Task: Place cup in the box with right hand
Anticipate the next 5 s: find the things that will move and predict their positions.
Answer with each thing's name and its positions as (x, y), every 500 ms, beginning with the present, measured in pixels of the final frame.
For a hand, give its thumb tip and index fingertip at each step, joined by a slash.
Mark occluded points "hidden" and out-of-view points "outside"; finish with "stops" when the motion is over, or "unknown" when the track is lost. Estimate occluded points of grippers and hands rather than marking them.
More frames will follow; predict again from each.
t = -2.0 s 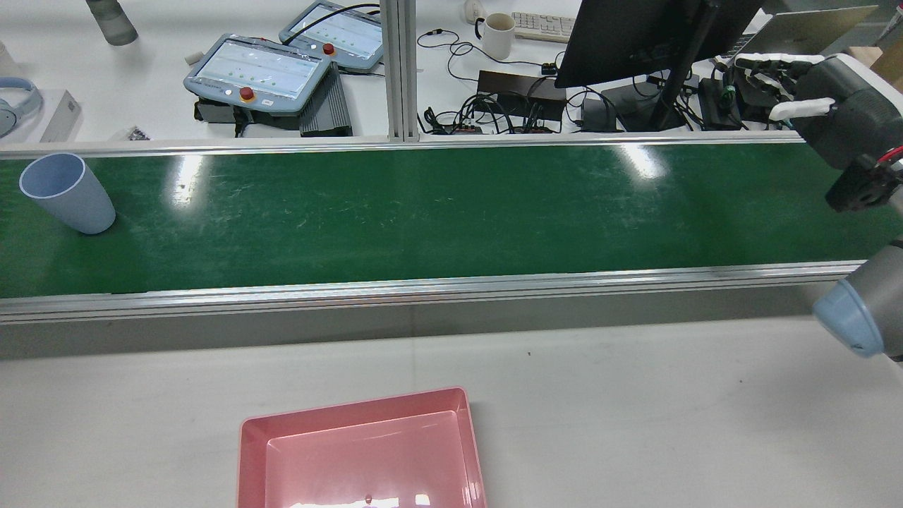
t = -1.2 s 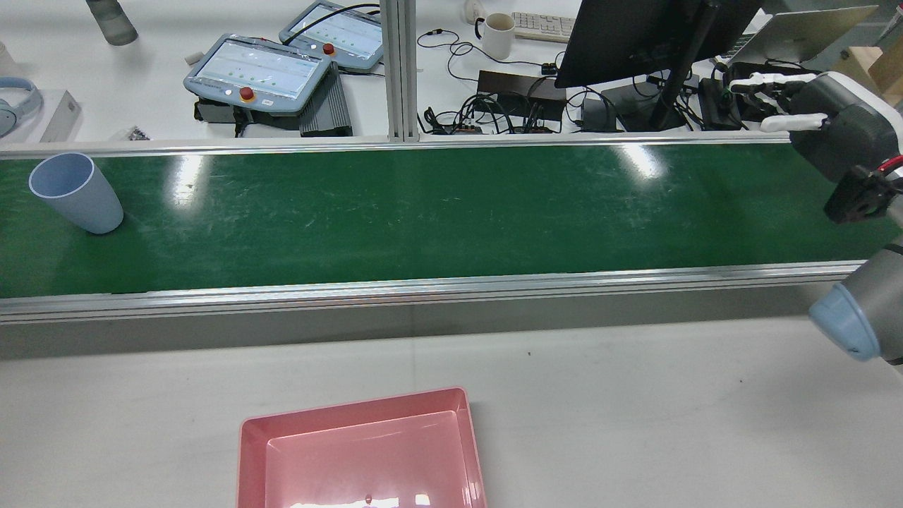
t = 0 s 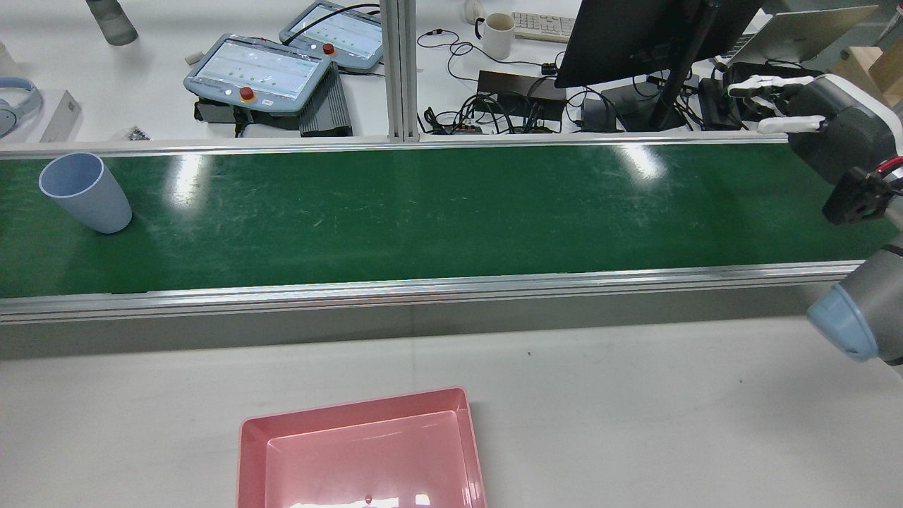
light blue plastic cup: (86, 192) (90, 191) (94, 191) (99, 190) (104, 190) (108, 190) (112, 190) (117, 190) (121, 190) (124, 190) (129, 190)

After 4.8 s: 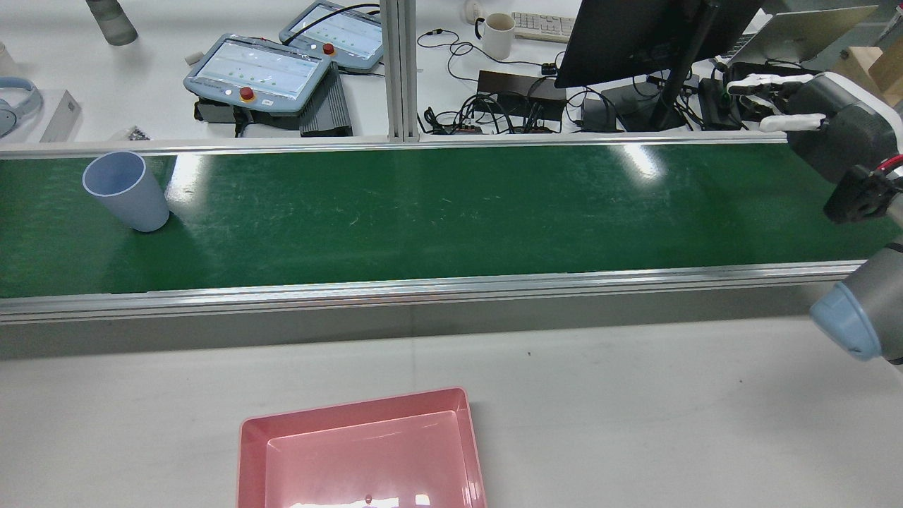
light blue plastic cup: (127, 190) (133, 190) (137, 189) (141, 189) (145, 189) (148, 189) (152, 189) (156, 189) (161, 189) (165, 189) (169, 189)

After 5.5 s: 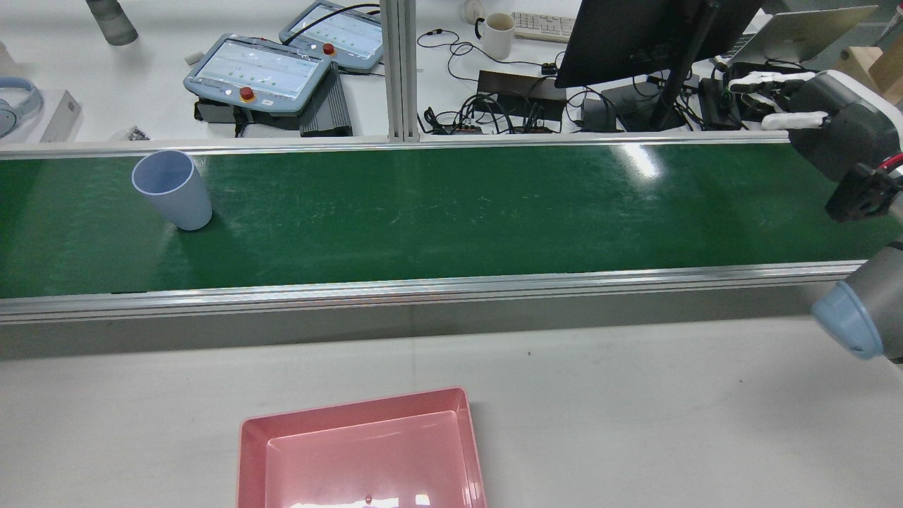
light blue plastic cup: (172, 189) (178, 188) (183, 188) (186, 188) (190, 188) (193, 188) (198, 188) (202, 188) (205, 188) (209, 188) (214, 188)

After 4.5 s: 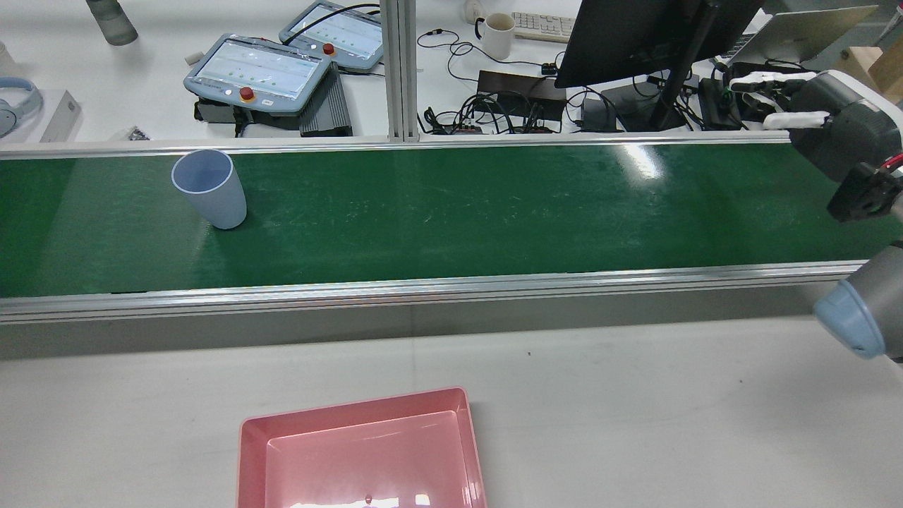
light blue plastic cup: (209, 188) (214, 188) (220, 188) (222, 188) (228, 188) (232, 187) (235, 187) (239, 186) (244, 186) stops

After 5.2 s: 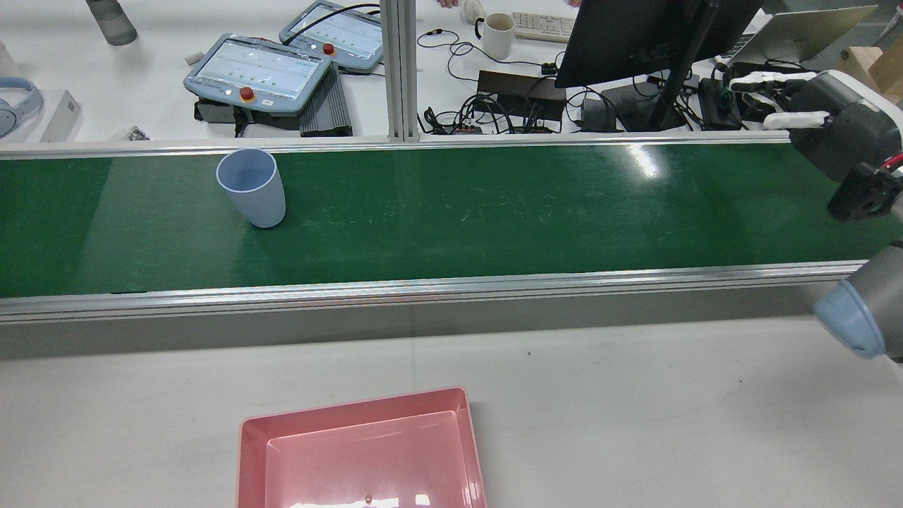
light blue plastic cup: (251, 186) (257, 186) (261, 186) (265, 186) (270, 186) (274, 186) (278, 185) (283, 185) (287, 185) (288, 185) (295, 185)
black and white five-fingered robot hand: (763, 121)/(731, 85) (763, 121)/(731, 85) (763, 121)/(731, 85) (763, 122)/(730, 85) (762, 122)/(730, 85) (759, 124)/(726, 86) (752, 125)/(717, 90) (762, 104)/(733, 52) (771, 85)/(749, 19) (774, 76)/(762, 4) (826, 19)/(825, 0)

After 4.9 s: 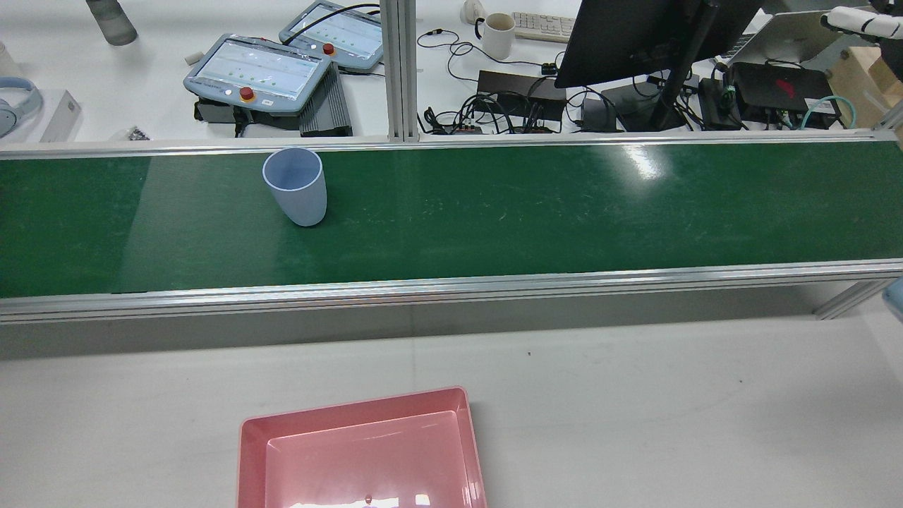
light blue plastic cup: (295, 185) (299, 185) (303, 185) (307, 185) (311, 185) (315, 185) (320, 185) (324, 184) (328, 183) (330, 183) (336, 183)

